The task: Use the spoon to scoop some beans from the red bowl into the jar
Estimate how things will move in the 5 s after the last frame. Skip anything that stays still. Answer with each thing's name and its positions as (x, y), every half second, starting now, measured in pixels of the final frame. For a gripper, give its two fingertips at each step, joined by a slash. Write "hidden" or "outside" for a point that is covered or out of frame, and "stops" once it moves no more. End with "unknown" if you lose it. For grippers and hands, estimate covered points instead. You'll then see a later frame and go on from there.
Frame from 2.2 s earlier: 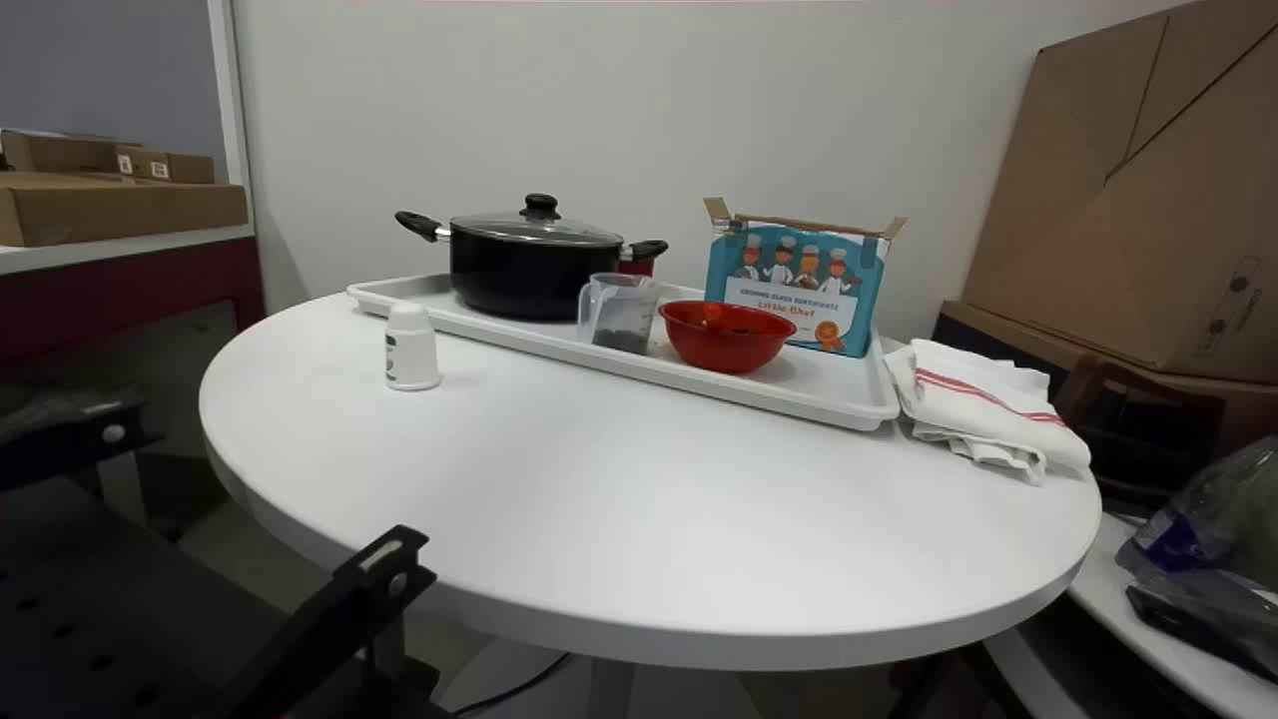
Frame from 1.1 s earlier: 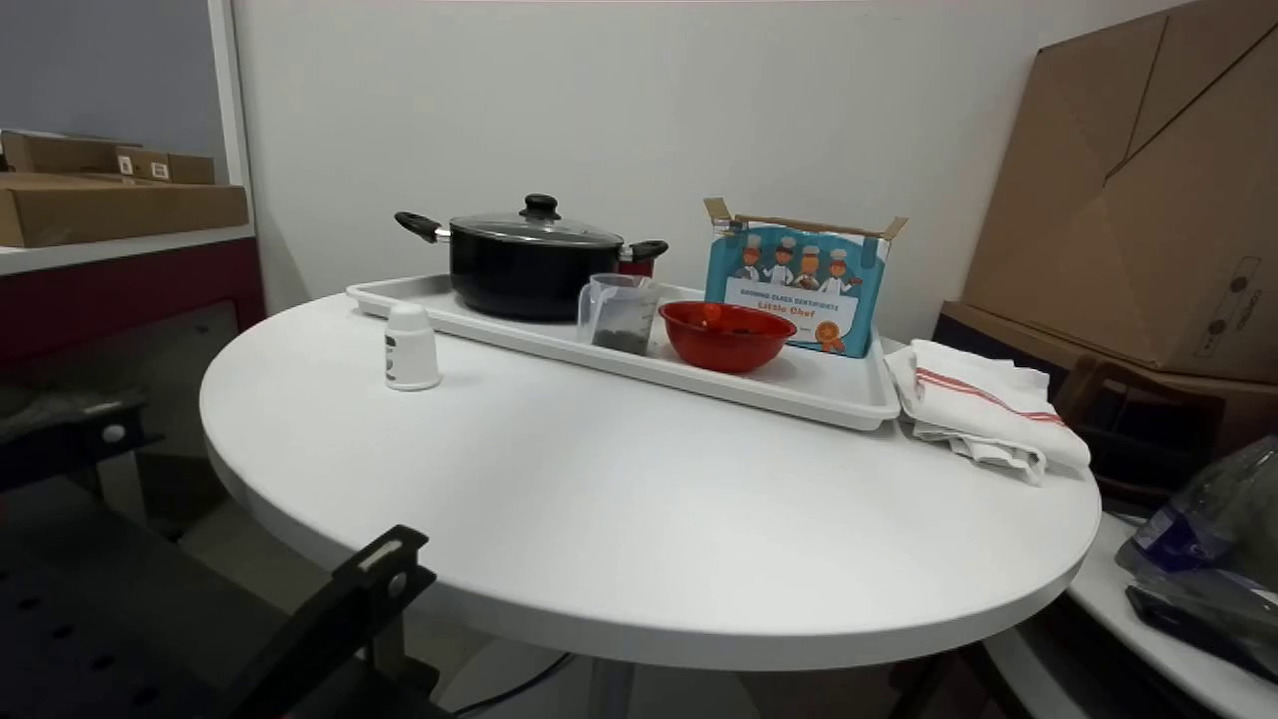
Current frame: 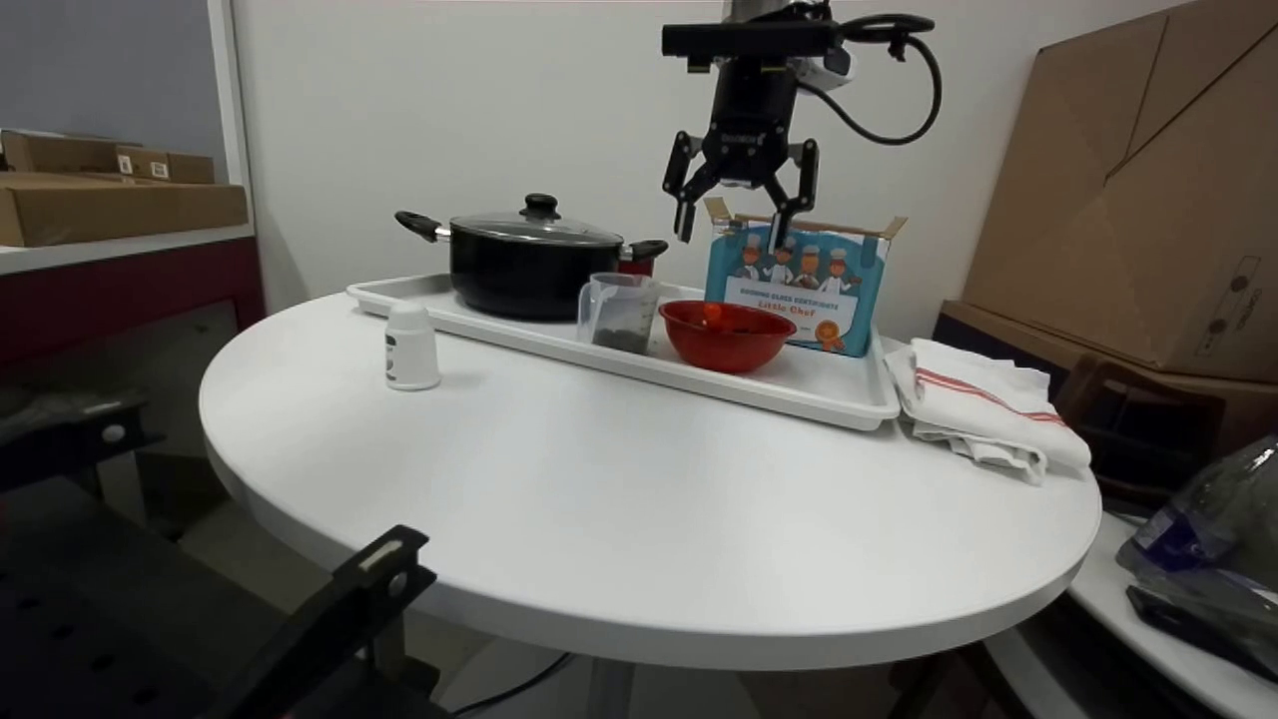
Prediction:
gripper: (768, 255)/(687, 244) (744, 301)/(668, 287) (731, 337)/(655, 320) (735, 347)/(668, 331) (714, 348)/(687, 342) (706, 343)/(700, 342) (727, 344)/(686, 335) (735, 328)/(687, 318) (716, 327)/(700, 324) stops

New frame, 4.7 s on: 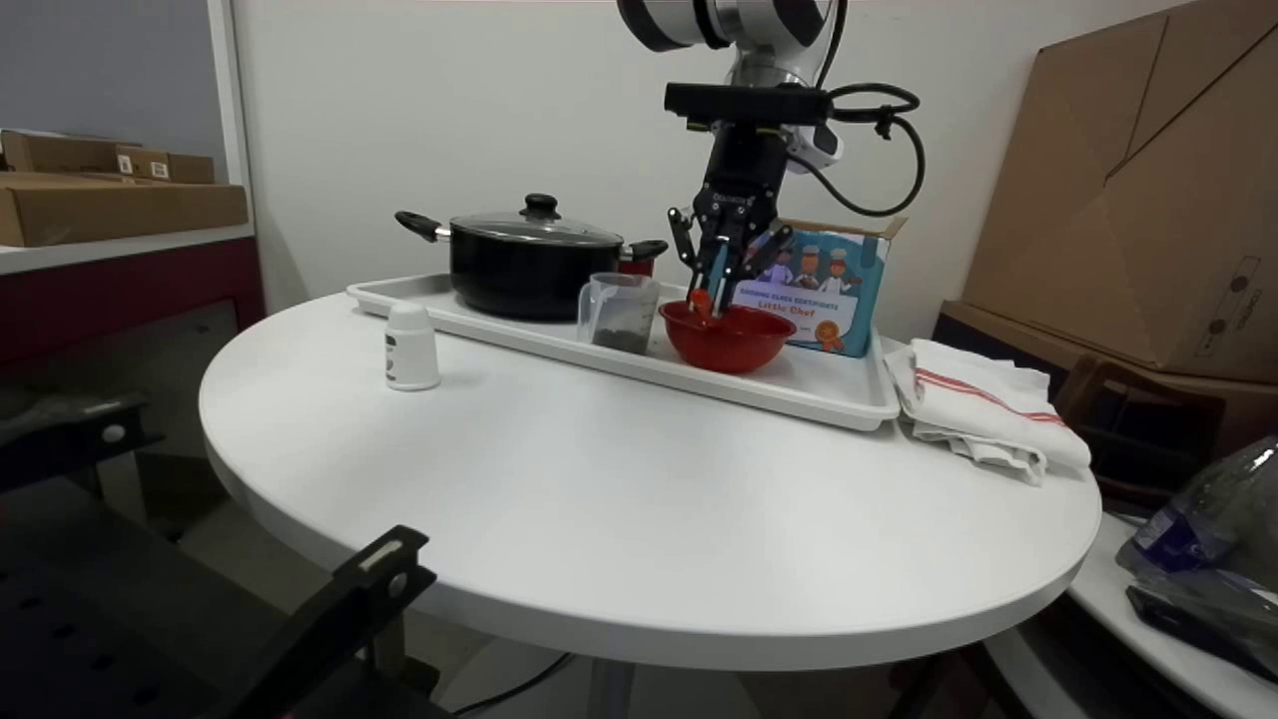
red-handled spoon: (711, 324) (709, 324) (697, 294) (684, 263) (668, 236) (632, 236) (621, 236) (631, 236) (639, 232) (626, 214) (613, 204)
gripper: (714, 318)/(697, 314) (712, 318)/(695, 315) (710, 299)/(693, 296) (703, 249)/(686, 247) (674, 227)/(655, 226) (629, 223)/(610, 223) (624, 225)/(606, 225) (637, 223)/(619, 224) (651, 217)/(632, 219) (636, 192)/(618, 195) (614, 173)/(596, 178)

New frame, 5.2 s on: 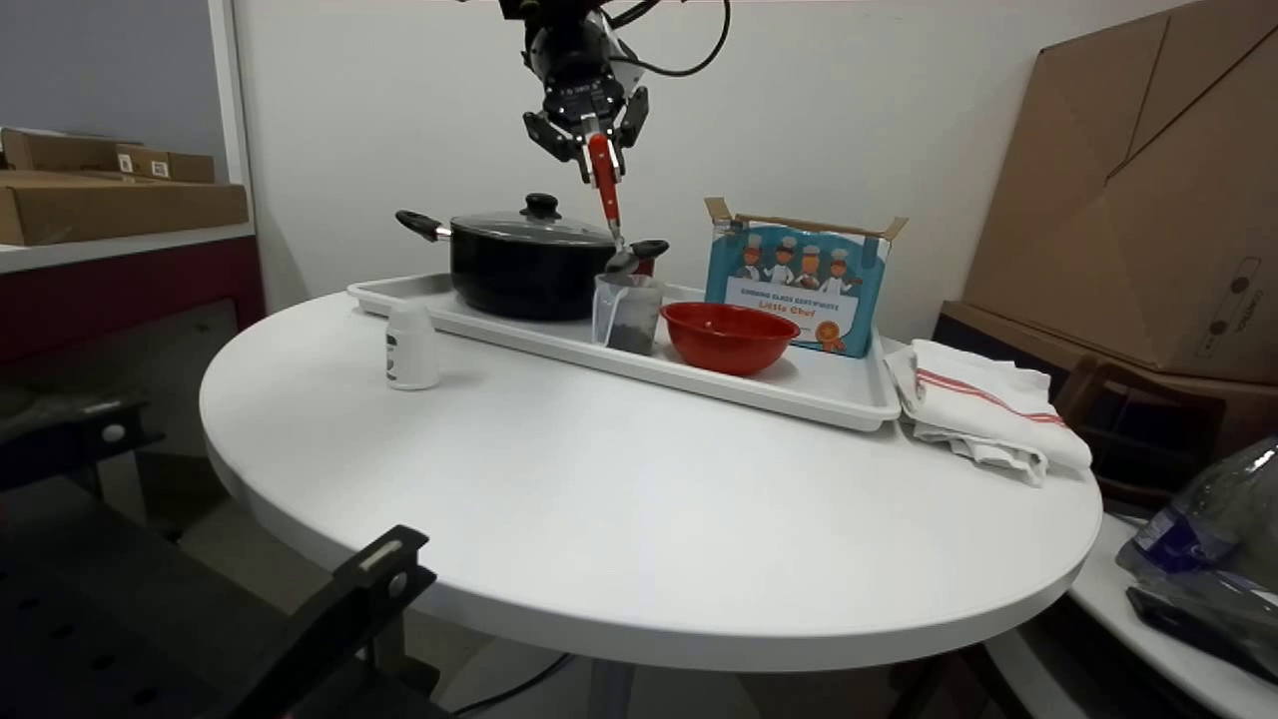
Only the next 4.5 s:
red-handled spoon: (611, 204) (678, 177) (734, 218) (743, 275) (732, 311) (728, 322) stops
gripper: (618, 175)/(600, 180) (684, 153)/(666, 157) (759, 192)/(739, 194) (749, 269)/(730, 269) (738, 305)/(721, 304) (733, 322)/(705, 320) (739, 314)/(670, 306) (749, 278)/(668, 265) (740, 232)/(653, 223) (695, 200)/(599, 192)

